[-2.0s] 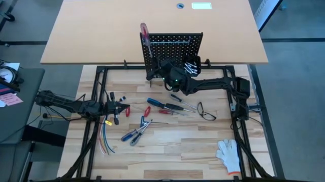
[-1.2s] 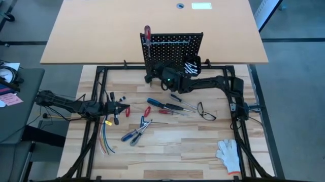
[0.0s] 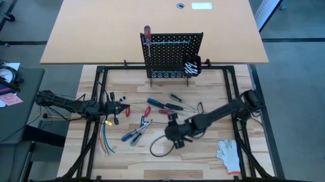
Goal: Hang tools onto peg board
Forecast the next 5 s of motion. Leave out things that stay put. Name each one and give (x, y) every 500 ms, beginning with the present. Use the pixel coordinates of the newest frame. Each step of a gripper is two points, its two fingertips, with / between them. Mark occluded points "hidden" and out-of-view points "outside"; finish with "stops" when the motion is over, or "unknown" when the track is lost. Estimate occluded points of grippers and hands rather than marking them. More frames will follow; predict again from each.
blue clear-handled screwdriver: (133, 133) (133, 133) (133, 133) (133, 133) (133, 133) (133, 132) (138, 128) (147, 123) (156, 113) (162, 112) (166, 113)
robot's left gripper: (130, 106)/(130, 106) (130, 106)/(130, 106) (130, 106)/(130, 106) (130, 106)/(130, 106) (130, 106)/(130, 106) (130, 106)/(130, 106) (130, 107)/(130, 107) (130, 109)/(130, 109) (143, 113)/(143, 114) (167, 108)/(167, 116) (172, 113)/(172, 117)
robot's right gripper: (168, 135)/(166, 128) (167, 137)/(167, 131) (156, 134)/(155, 127) (148, 125)/(146, 119) (145, 130)/(142, 126) (145, 128)/(145, 127) (148, 125)/(148, 125) (161, 127)/(161, 126) (165, 114)/(165, 114) (169, 115)/(169, 114) (170, 114)/(170, 113)

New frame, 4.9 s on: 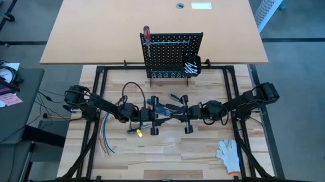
blue clear-handled screwdriver: (166, 113) (165, 112) (160, 94) (157, 52) (157, 40) (157, 41) (156, 40) (154, 39) (152, 37) stops
robot's left gripper: (172, 112)/(172, 118) (171, 115)/(171, 115) (161, 89)/(161, 89) (156, 53)/(157, 53) (157, 48)/(157, 48) (159, 50)/(159, 50) (154, 49)/(154, 49) (152, 48)/(152, 48) (152, 45)/(152, 45) (152, 47)/(153, 47) (151, 50)/(155, 53)
robot's right gripper: (170, 114)/(170, 114) (169, 115)/(169, 114) (171, 109)/(172, 101) (173, 110)/(174, 102) (174, 111)/(174, 103) stops

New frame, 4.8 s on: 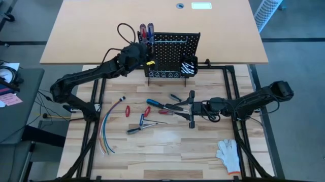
short red-handled tool: (147, 112) (147, 112) (147, 112) (147, 112) (147, 112) (147, 112) (147, 112) (147, 114) (146, 116) (145, 117) (145, 119)
robot's left gripper: (150, 49)/(155, 52) (150, 55)/(154, 59) (147, 68)/(151, 72) (140, 92)/(143, 95) (143, 105)/(145, 109) (145, 106)/(147, 110) stops
robot's right gripper: (174, 113)/(174, 105) (174, 113)/(174, 105) (174, 114)/(174, 106) (174, 115)/(174, 108) (179, 121)/(178, 115) (180, 118)/(180, 112) (181, 117)/(182, 113) (180, 115)/(180, 112) (180, 114)/(180, 113) (178, 108)/(178, 108) (181, 102)/(181, 102)

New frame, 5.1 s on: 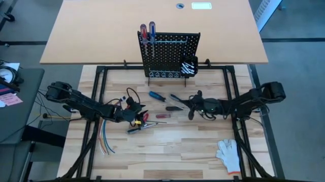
large blue and black screwdriver: (162, 99) (166, 95) (166, 95) (166, 95) (165, 98) (161, 98) (158, 92) (159, 102) (162, 104) (166, 105) (167, 104)
robot's left gripper: (146, 106)/(148, 110) (147, 106)/(149, 111) (147, 106)/(149, 110) (147, 106)/(149, 111) (147, 106)/(149, 111) (147, 107)/(149, 111) (149, 107)/(151, 112) (158, 108)/(160, 113) (169, 105)/(170, 111) (169, 108)/(170, 114) (172, 106)/(173, 112)
robot's right gripper: (181, 102)/(181, 102) (180, 105)/(180, 104) (178, 107)/(180, 103) (176, 105)/(178, 101) (176, 105)/(176, 104) (171, 106)/(171, 106) (166, 101)/(166, 101) (167, 109)/(167, 109) (169, 110)/(169, 110) (173, 110)/(173, 109) (172, 110)/(172, 109)

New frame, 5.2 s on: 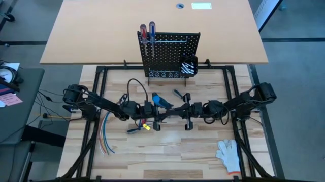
large blue and black screwdriver: (165, 105) (165, 106) (165, 107) (165, 92) (170, 94) (172, 99) (173, 98) (174, 97) (177, 94) stops
robot's left gripper: (173, 106)/(174, 112) (175, 109)/(175, 111) (174, 111)/(174, 111) (167, 100)/(167, 100) (168, 98)/(168, 98) (169, 103)/(169, 103) (169, 103)/(169, 103) (168, 102)/(168, 106) (168, 101)/(169, 105) (169, 99)/(170, 104) (173, 102)/(173, 104)
robot's right gripper: (172, 110)/(172, 109) (171, 110)/(171, 109) (170, 112)/(170, 110) (174, 112)/(174, 106) (179, 108)/(179, 101) (175, 102)/(176, 91) (170, 102)/(170, 95) (173, 96)/(173, 91) (176, 95)/(176, 89) stops

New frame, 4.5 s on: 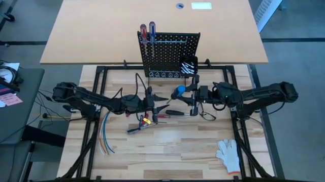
large blue and black screwdriver: (177, 94) (177, 95) (177, 97) (177, 94) (170, 75) (164, 54) (159, 36) (159, 32) (159, 33) stops
robot's left gripper: (169, 99)/(170, 104) (173, 102)/(173, 104) (172, 103)/(172, 103) (172, 103)/(172, 103) (171, 90)/(171, 90) (163, 62)/(163, 62) (159, 51)/(159, 51) (160, 50)/(160, 50) (161, 52)/(161, 52) (160, 55)/(161, 56) (160, 60)/(164, 63)
robot's right gripper: (176, 95)/(176, 90) (176, 97)/(176, 91) (176, 97)/(176, 92) (176, 99)/(177, 89) (190, 108)/(191, 95) (185, 128)/(185, 117) (182, 130)/(182, 119) stops

